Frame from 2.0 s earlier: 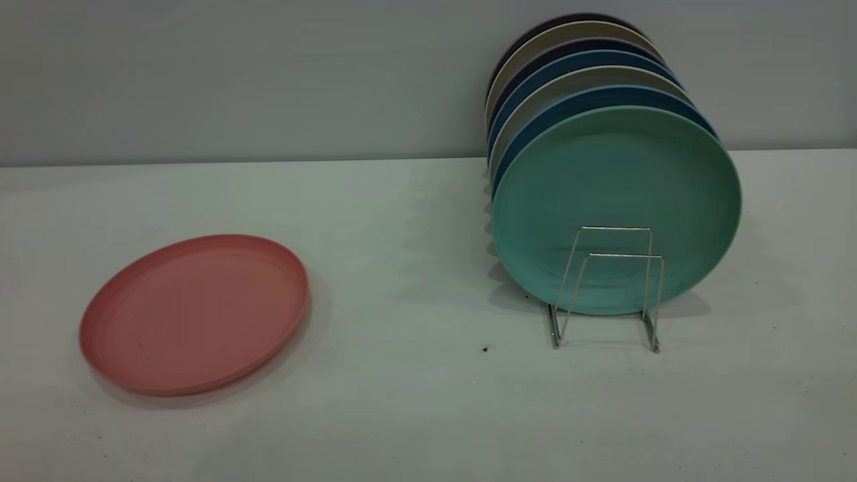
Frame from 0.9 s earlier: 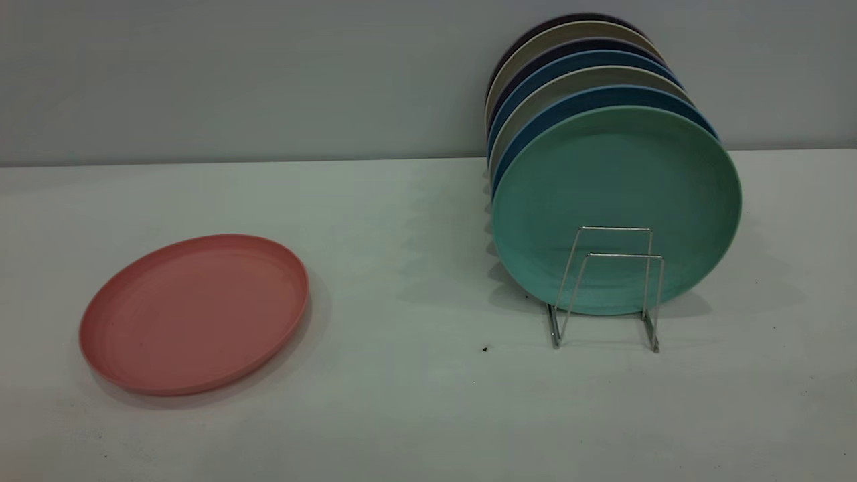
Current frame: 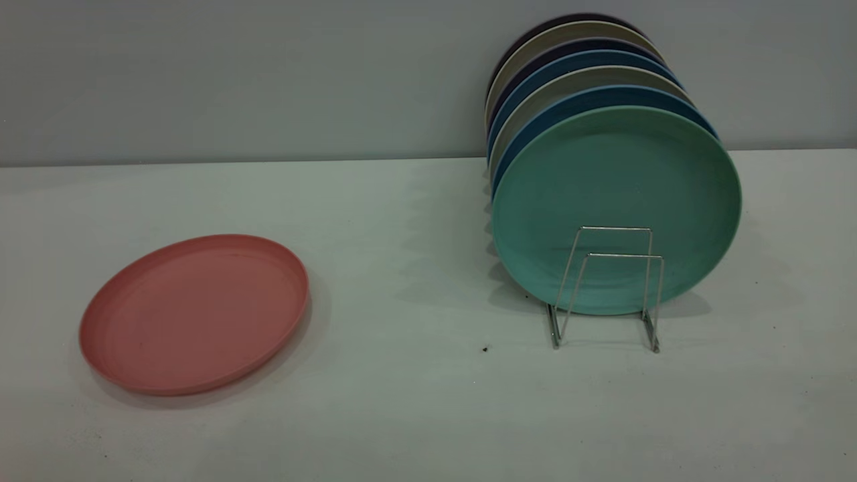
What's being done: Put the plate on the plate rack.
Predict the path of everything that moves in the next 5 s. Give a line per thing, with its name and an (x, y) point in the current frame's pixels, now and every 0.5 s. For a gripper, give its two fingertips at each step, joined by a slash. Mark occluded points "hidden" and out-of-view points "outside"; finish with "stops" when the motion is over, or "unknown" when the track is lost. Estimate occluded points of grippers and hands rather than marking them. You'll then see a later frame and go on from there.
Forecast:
robot's left gripper: outside outside outside outside outside outside outside outside (3, 288)/(40, 274) (24, 332)/(60, 318) (29, 333)/(65, 318)

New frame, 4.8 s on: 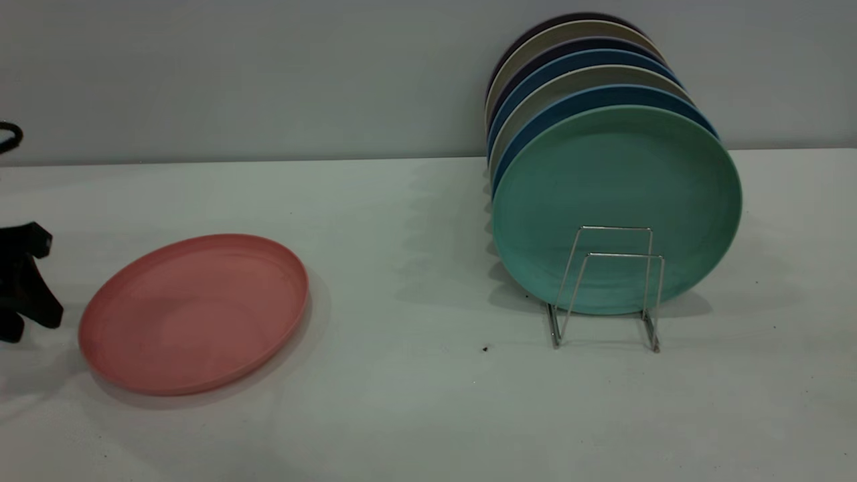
pink plate: (194, 315) (194, 315) (195, 315) (195, 315) (195, 317) (191, 293) (260, 174) (364, 126) (395, 136) (407, 153) (412, 161)
robot's left gripper: (19, 328)/(56, 315) (34, 323)/(69, 308) (78, 320)/(112, 305) (83, 337)/(113, 324) (96, 338)/(99, 337) (92, 291)/(94, 290) (153, 168)/(154, 168) (261, 117)/(262, 117) (296, 141)/(297, 140) (307, 157)/(308, 157) (307, 157)/(308, 157)
robot's right gripper: outside outside outside outside outside outside outside (792, 70)/(824, 80) (741, 101)/(772, 113) (718, 108)/(748, 123) (717, 109)/(747, 123)

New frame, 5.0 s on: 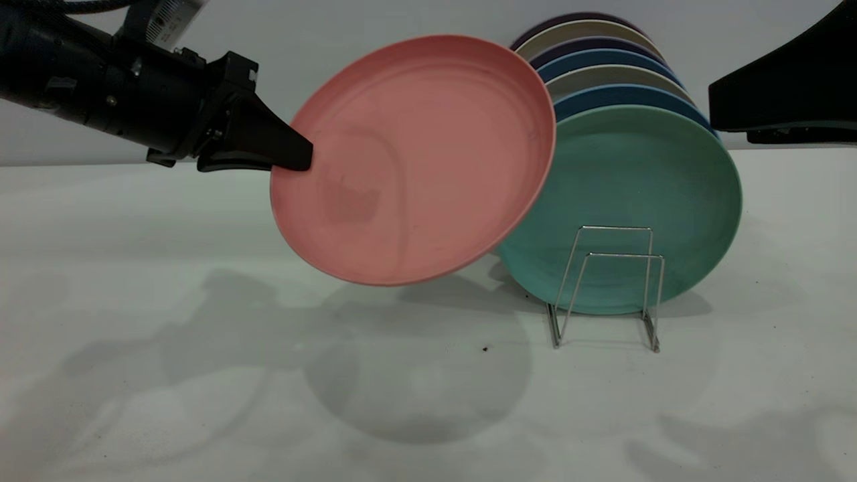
pink plate: (412, 161) (415, 159) (463, 175) (492, 173) (506, 195) (505, 217) (540, 222) (570, 226) (582, 226) (593, 225) (599, 228)
robot's left gripper: (307, 157)/(308, 157) (308, 157)/(309, 156) (349, 167)/(350, 166) (380, 164)/(381, 163) (395, 195)/(396, 195) (389, 210)/(390, 210) (409, 205)/(410, 205) (455, 210)/(456, 209) (456, 213)/(457, 213) stops
robot's right gripper: (717, 109)/(747, 123) (716, 109)/(747, 124) (698, 147)/(728, 162) (686, 168)/(715, 182) (665, 195)/(693, 210) (672, 200)/(702, 211) (666, 190)/(695, 202) (640, 226)/(664, 238) (634, 223)/(645, 230) (638, 226)/(649, 231) (640, 228)/(651, 232)

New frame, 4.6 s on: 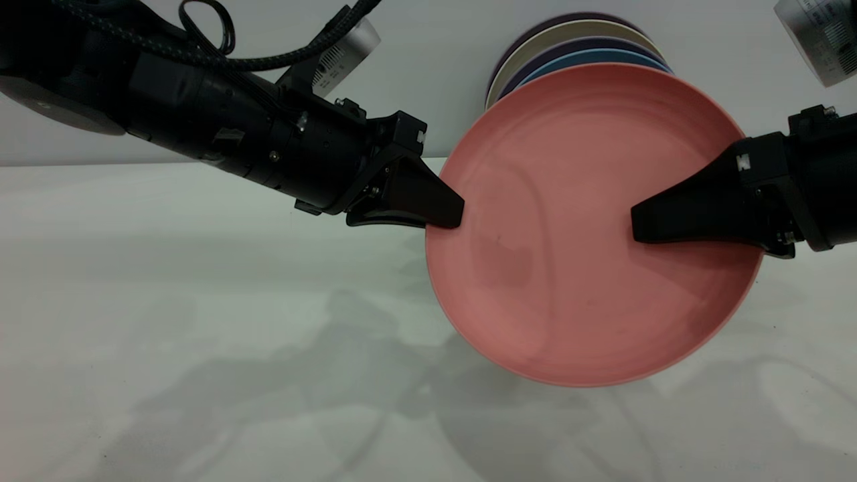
pink plate: (596, 225) (600, 229) (603, 232) (616, 219) (642, 185) (667, 150) (674, 133) (672, 125) (669, 118) (655, 155) (640, 200)
robot's left gripper: (455, 216)/(457, 215) (450, 217)/(459, 214) (430, 210)/(466, 194) (412, 148)/(449, 128) (323, 190)/(357, 170) (307, 185)/(339, 163) stops
robot's right gripper: (638, 226)/(649, 231) (643, 231)/(653, 235) (646, 226)/(655, 229) (669, 241)/(679, 242) (709, 150)/(719, 146) (730, 127)/(739, 116) (728, 99)/(733, 85) (715, 52)/(718, 36) (703, 75)/(705, 59) (685, 103)/(687, 88) (666, 144)/(667, 130)

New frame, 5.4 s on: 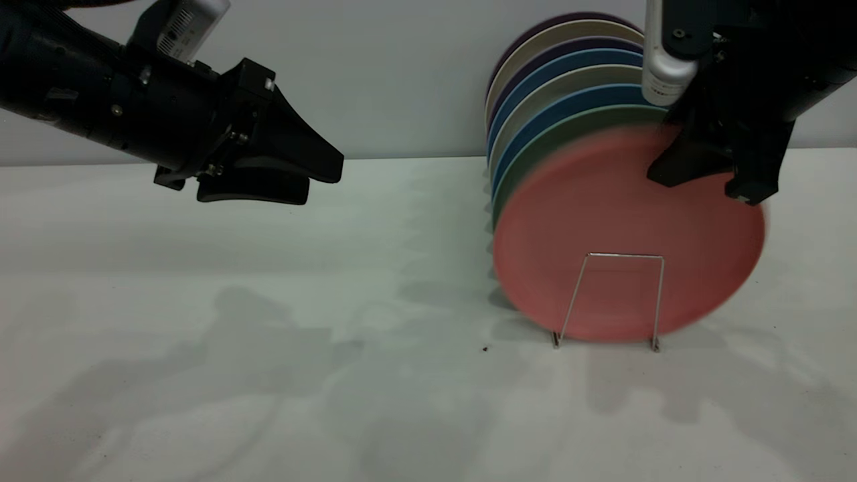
robot's left gripper: (309, 191)/(340, 169) (309, 191)/(340, 169) (302, 170)/(333, 148) outside outside outside outside outside outside outside outside
robot's right gripper: (659, 178)/(660, 155) (657, 174)/(658, 138) (678, 101)/(685, 51) outside outside outside outside outside outside outside outside

